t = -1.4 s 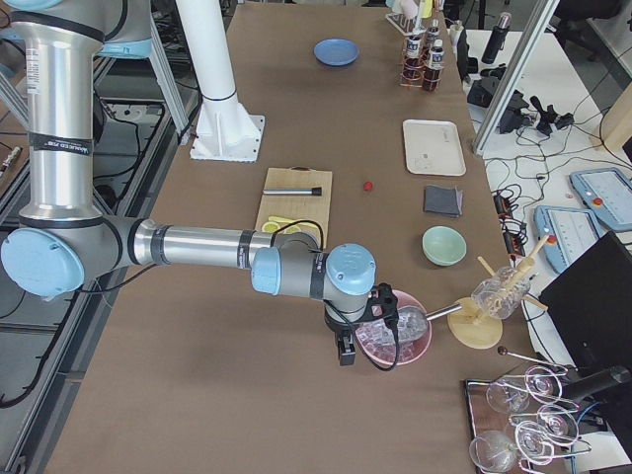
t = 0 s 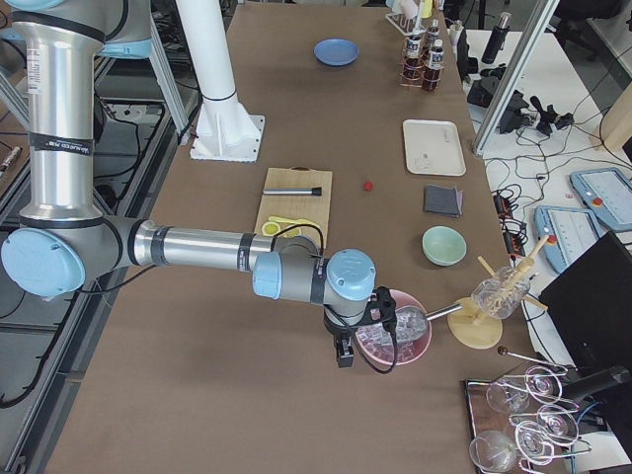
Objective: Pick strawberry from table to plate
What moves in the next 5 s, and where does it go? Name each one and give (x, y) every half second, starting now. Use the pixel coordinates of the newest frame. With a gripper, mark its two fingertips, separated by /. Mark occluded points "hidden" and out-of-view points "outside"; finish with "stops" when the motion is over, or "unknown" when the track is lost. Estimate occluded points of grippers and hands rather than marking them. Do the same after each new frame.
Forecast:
blue plate: (336, 52) (336, 52) (336, 52) (336, 52) (336, 52) (336, 52) (340, 55) (345, 58) (348, 69) (344, 93) (334, 124)
robot's left gripper: outside outside (343, 5)/(341, 12) (343, 22)/(341, 29) (341, 34)/(340, 41) (339, 40)/(337, 47) (338, 46)/(338, 47) (340, 47)/(340, 47) (342, 60)/(342, 60) (338, 90)/(338, 90) (325, 117)/(326, 117)
robot's right gripper: (335, 321)/(341, 358) (334, 321)/(340, 358) (334, 322)/(340, 358) (336, 320)/(342, 357) (337, 319)/(344, 355) (337, 319)/(344, 355) (337, 319)/(344, 354) (340, 314)/(347, 349) (348, 278)/(357, 310) (358, 212)/(363, 238) (355, 178)/(360, 201)

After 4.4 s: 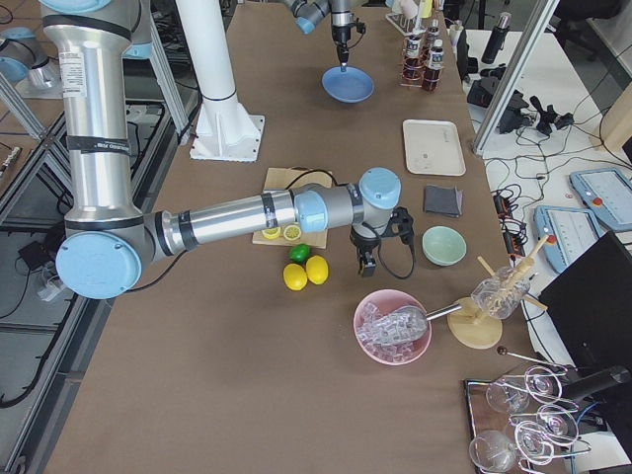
blue plate: (348, 84) (337, 115) (330, 137) stops
robot's left gripper: (340, 80)/(340, 80) (328, 110)/(329, 110) (322, 126)/(322, 127) (320, 128)/(320, 128) (319, 128)/(320, 129) (317, 124)/(322, 129) (316, 123)/(322, 129) (322, 115)/(329, 121) (349, 77)/(352, 85) (356, 61)/(357, 69) (355, 60)/(357, 68)
robot's right gripper: (357, 230)/(363, 259) (357, 184)/(362, 207) (357, 174)/(360, 195) (362, 175)/(364, 194) (364, 178)/(366, 194) (365, 180)/(366, 194) (366, 183)/(367, 190) (366, 161)/(367, 167) (332, 138)/(332, 145) (318, 142)/(318, 148) (324, 139)/(324, 145)

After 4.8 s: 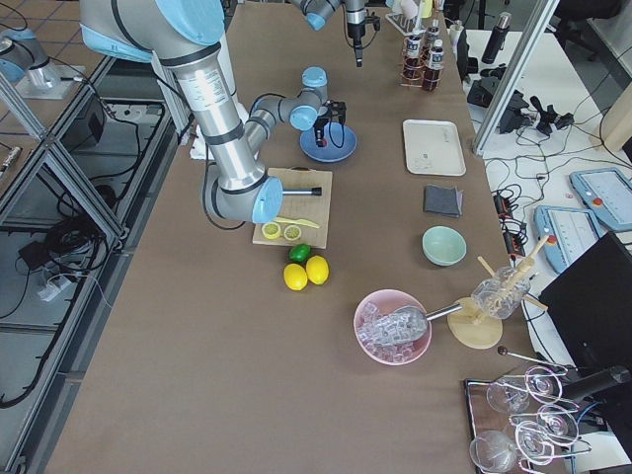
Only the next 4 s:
robot's left gripper: (356, 60)/(357, 68) (355, 60)/(357, 68) (357, 58)/(358, 66) (366, 27)/(365, 35) outside/(360, 5) outside outside outside outside
robot's right gripper: (321, 141)/(321, 146) (325, 139)/(325, 146) (332, 130)/(331, 146) (364, 143)/(365, 164) (374, 218)/(383, 245) (353, 286)/(364, 320) (345, 303)/(354, 339) stops

